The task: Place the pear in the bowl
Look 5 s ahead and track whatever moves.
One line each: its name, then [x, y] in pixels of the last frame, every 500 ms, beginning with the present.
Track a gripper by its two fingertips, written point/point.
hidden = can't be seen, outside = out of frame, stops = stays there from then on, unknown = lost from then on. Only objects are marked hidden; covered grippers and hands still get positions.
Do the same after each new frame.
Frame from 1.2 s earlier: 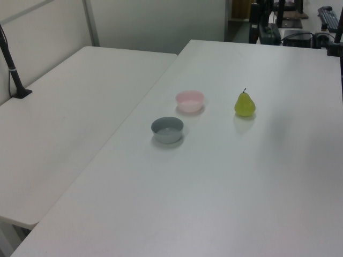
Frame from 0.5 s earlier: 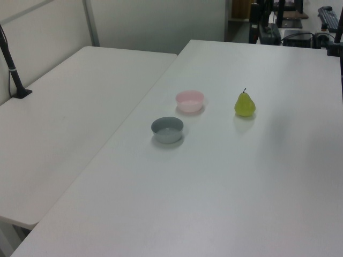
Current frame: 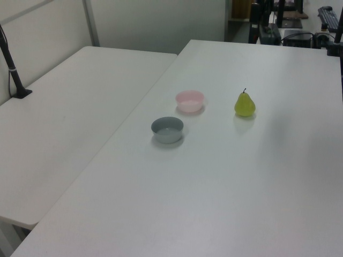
green pear: [245, 105] [245, 105] [245, 105] [245, 105] [245, 105] [245, 105] [243, 103] [242, 88] [237, 75] [218, 76] [198, 82]
gripper: [265, 26]/[256, 34] [263, 34]/[253, 43] [252, 63]/[247, 74] [251, 85]/[248, 98] [247, 97]/[245, 111] [247, 101]/[246, 113] [246, 101]/[246, 112] [244, 86]/[243, 97] [243, 73]/[242, 82] [223, 74]/[221, 83] [197, 77]/[192, 87]

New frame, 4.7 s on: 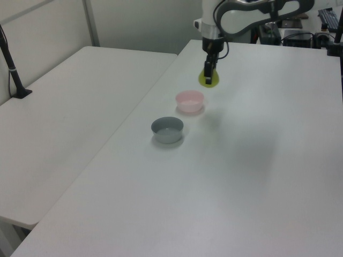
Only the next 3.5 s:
green pear: [209, 77] [191, 85] [190, 95] [189, 98] [192, 96] stops
gripper: [212, 74]/[208, 84] [193, 81]/[188, 91] [194, 92]/[188, 102] [193, 96]/[188, 106] [192, 86]/[185, 98] [202, 64]/[193, 75] [251, 39]/[241, 48] [263, 47]/[253, 56]

